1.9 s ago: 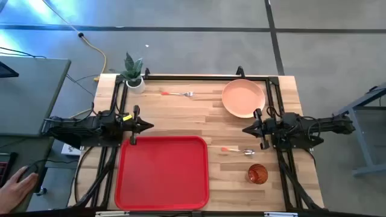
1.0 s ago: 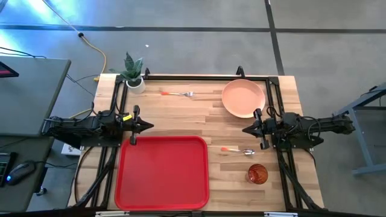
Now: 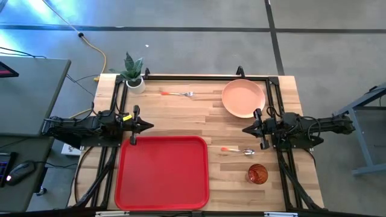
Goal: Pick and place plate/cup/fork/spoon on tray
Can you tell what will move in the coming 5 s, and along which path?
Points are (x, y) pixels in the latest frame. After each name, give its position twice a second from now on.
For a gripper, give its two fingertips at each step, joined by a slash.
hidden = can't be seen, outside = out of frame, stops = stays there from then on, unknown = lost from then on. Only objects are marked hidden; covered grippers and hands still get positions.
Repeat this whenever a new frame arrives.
peach plate: (243, 98) (243, 98) (243, 98) (243, 98) (243, 98) (243, 98) (243, 98) (241, 98) (230, 99) (218, 100) (195, 121)
robot's left gripper: (154, 126)/(154, 126) (154, 126)/(154, 126) (154, 126)/(154, 126) (152, 113)/(152, 113) (143, 99)/(143, 99) (151, 101)/(151, 101) (153, 92)/(155, 93) (156, 97)/(157, 98) (156, 98)/(158, 99) (157, 101)/(159, 102) (157, 97)/(158, 98)
robot's right gripper: (243, 130)/(243, 130) (243, 130)/(243, 130) (242, 126)/(242, 126) (242, 122)/(242, 122) (245, 107)/(245, 107) (251, 97)/(251, 97) (259, 105)/(260, 105) (257, 109)/(263, 112) (257, 109)/(258, 110) (238, 104)/(238, 104) (218, 111)/(218, 111)

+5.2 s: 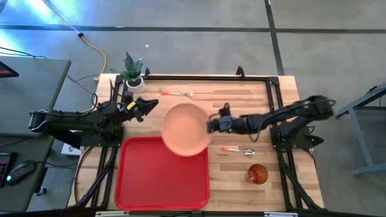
peach plate: (186, 130) (171, 163) (166, 172) (163, 175) stops
robot's left gripper: (159, 101)/(159, 103) (158, 107)/(158, 108) (159, 116)/(159, 117) (157, 115)/(158, 116) (156, 112)/(157, 114) (160, 115)/(161, 116) (167, 126)/(167, 128) (171, 131)/(172, 132) (175, 129)/(176, 130) stops
robot's right gripper: (206, 123)/(206, 123) (186, 147)/(186, 147) (174, 153)/(174, 153) (177, 155)/(179, 151) (189, 136)/(193, 130) (195, 137)/(198, 130) (217, 153)/(220, 150) (247, 151)/(251, 148) (269, 160)/(274, 156) (267, 151)/(272, 147) (264, 155)/(271, 150)

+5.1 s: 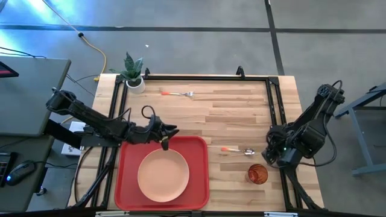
translucent orange cup: (257, 174) (257, 174) (257, 174) (257, 174) (257, 174) (256, 174) (252, 169) (241, 164) (220, 156) (201, 151) (196, 147)
robot's left gripper: (177, 126)/(179, 130) (180, 128)/(181, 131) (179, 132)/(180, 135) (180, 127)/(182, 130) (180, 122)/(182, 126) (181, 122)/(182, 126) (180, 112)/(182, 116) (180, 109)/(182, 113) (178, 110)/(180, 114) (171, 113)/(173, 117) (169, 114)/(171, 118)
robot's right gripper: (266, 152)/(273, 147) (264, 150)/(270, 144) (262, 155)/(268, 150) (264, 157)/(271, 151) (257, 165)/(263, 160) (260, 167)/(267, 163) (260, 163)/(263, 162) (250, 161)/(251, 161) (229, 151)/(229, 151) (205, 148)/(205, 148) (201, 143)/(203, 142)

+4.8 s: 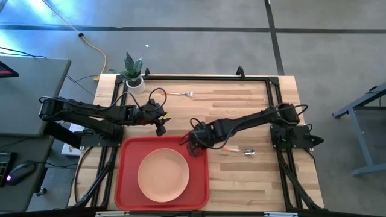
spoon with orange handle: (238, 151) (238, 151) (238, 151) (238, 151) (238, 151) (238, 151) (233, 148) (233, 130) (204, 120) (195, 113) (191, 108)
robot's left gripper: (169, 114)/(171, 118) (168, 113)/(170, 117) (171, 110)/(173, 115) (176, 104)/(178, 108) (177, 104)/(179, 107) (178, 107)/(179, 108) (178, 106)/(178, 107) (182, 104)/(184, 109) (195, 108)/(195, 112) (194, 111)/(194, 115) (194, 110)/(194, 110)
robot's right gripper: (201, 144)/(201, 144) (199, 145)/(204, 142) (218, 135)/(226, 133) (242, 155)/(249, 155) (250, 150)/(257, 150) (247, 151)/(253, 152) (245, 150)/(246, 150) (245, 132)/(245, 132) (221, 116)/(221, 116) (205, 109)/(205, 109) (205, 106)/(205, 106)

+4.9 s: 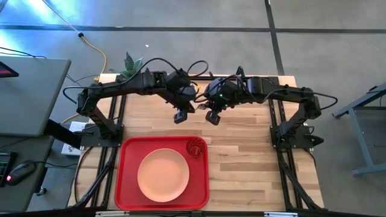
spoon with orange handle: (191, 110) (188, 100) (159, 119) (148, 136) (137, 152) (133, 169) (134, 172) stops
robot's left gripper: (194, 110)/(194, 110) (192, 100)/(192, 100) (161, 119)/(161, 119) (142, 142)/(142, 142) (140, 150)/(140, 150) (132, 168)/(132, 168) (137, 173)/(137, 173) (138, 171)/(139, 172) (135, 165)/(135, 166) (154, 133)/(154, 133) (159, 121)/(159, 121)
robot's right gripper: (205, 107)/(205, 107) (203, 82)/(206, 80) (209, 75)/(212, 71) (212, 75)/(215, 72) (212, 78)/(215, 75) (210, 82)/(214, 79) (209, 85)/(212, 82) (209, 87)/(213, 85) (212, 92)/(215, 90) (200, 96)/(204, 94) (196, 95)/(202, 94)

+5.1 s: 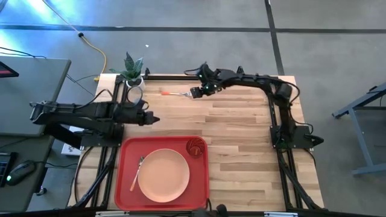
fork with orange handle: (177, 93) (177, 93) (177, 93) (177, 93) (177, 93) (177, 93) (177, 93) (178, 94) (180, 94) (183, 92) (186, 90)
robot's left gripper: (159, 119)/(159, 119) (160, 108)/(160, 108) (170, 106)/(170, 106) (178, 95)/(178, 95) (186, 91)/(186, 93) (181, 84)/(183, 87) (176, 75)/(178, 78) stops
robot's right gripper: (196, 95)/(202, 93) (188, 96)/(194, 94) (200, 98)/(206, 94) (211, 100)/(217, 100) (207, 108)/(213, 109) (207, 92)/(212, 96) (196, 90)/(201, 91) (193, 93)/(196, 93) (193, 94)/(196, 94) (194, 94)/(194, 94) (201, 86)/(201, 86)

